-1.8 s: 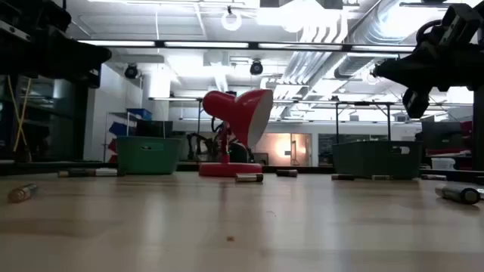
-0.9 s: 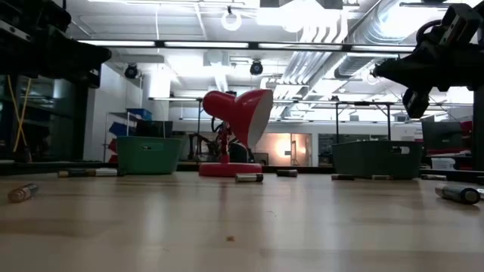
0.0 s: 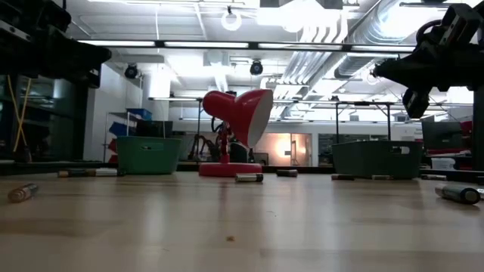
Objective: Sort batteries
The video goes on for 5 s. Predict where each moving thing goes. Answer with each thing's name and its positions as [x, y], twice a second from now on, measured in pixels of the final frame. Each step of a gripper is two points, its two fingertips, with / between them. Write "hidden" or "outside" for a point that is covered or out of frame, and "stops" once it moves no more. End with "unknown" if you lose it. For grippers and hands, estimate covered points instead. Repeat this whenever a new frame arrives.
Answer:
silver battery: [481, 194] [481, 194] [481, 194] [481, 194] [481, 194] [481, 194] [481, 194] [481, 194] [481, 194] [459, 136] hidden
robot's right gripper: [376, 73]/[376, 73] [377, 73]/[376, 73] [377, 73]/[376, 73] [372, 56]/[372, 56] [477, 63]/[477, 63] outside outside outside outside [472, 138]/[473, 138] [387, 99]/[391, 99]

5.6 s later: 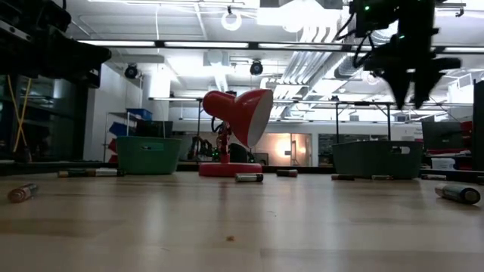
dark green plastic basket: [377, 159] [377, 159] [377, 159] [377, 159] [376, 159] [373, 159] [370, 159] stops
silver and black battery: [383, 178] [383, 178] [383, 178] [383, 178] [383, 178] [383, 178] [383, 178] [383, 178] [384, 178] [392, 179] [414, 181]
robot's right gripper: [408, 111]/[424, 109] [446, 142]/[457, 139] [473, 167]/[473, 161] outside outside [449, 146]/[449, 146] [426, 154]/[426, 154] [398, 150]/[398, 150] [419, 166]/[419, 166] [421, 174]/[430, 172] [425, 182]/[439, 179]

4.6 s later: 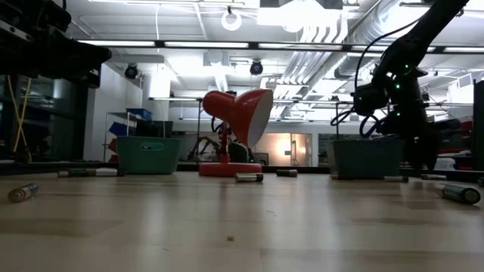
dark green plastic basket: [365, 159] [368, 159] [371, 159] stops
silver and black battery: [396, 179] [418, 182] [442, 185] [460, 187] [468, 188] [471, 189] [474, 189] [450, 171] [419, 149] [388, 128] hidden
silver and black battery: [433, 178] [433, 178] [436, 176] [409, 146] hidden hidden hidden hidden hidden hidden hidden
robot's right gripper: [423, 175]/[435, 172] [425, 183]/[438, 180] [432, 182]/[434, 182] [413, 143]/[414, 143] [382, 127]/[390, 129] [408, 94]/[416, 105] outside [480, 207]/[463, 198] [429, 178]/[428, 178] [370, 117]/[371, 117] [384, 125]/[401, 124]

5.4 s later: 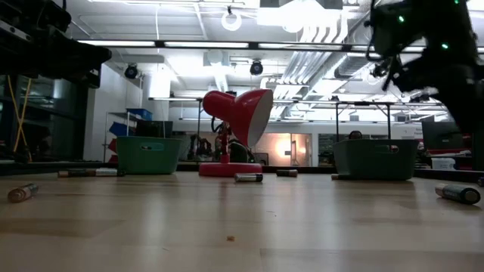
dark green plastic basket: [375, 159] [375, 159] [367, 159] [354, 159] stops
dark battery: [482, 181] [482, 181] [482, 181] [482, 181] hidden hidden [355, 105] hidden hidden hidden hidden
robot's right gripper: [476, 134]/outside outside outside outside [465, 148]/[464, 147] [353, 108]/[355, 108] [379, 102]/[391, 103] outside outside [463, 169]/outside outside

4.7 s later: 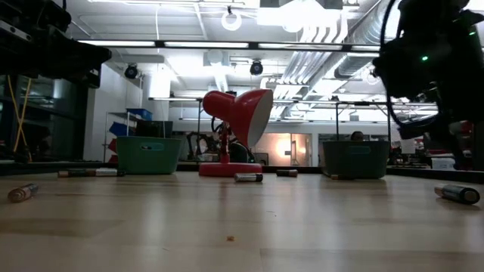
robot's right gripper: [478, 169]/outside outside outside outside outside [468, 189]/outside outside outside outside [427, 144]/[430, 144] [360, 105]/[365, 106]

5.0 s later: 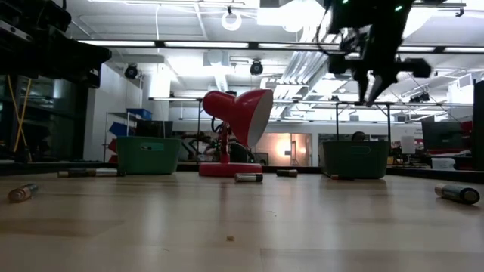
robot's right gripper: [360, 105]/[365, 106] [338, 109]/[354, 112] outside outside outside outside/[482, 123] [357, 93]/[360, 93] [331, 89]/[345, 96] [396, 103]/[424, 112] [438, 206]/[481, 201] [233, 91]/[237, 94]

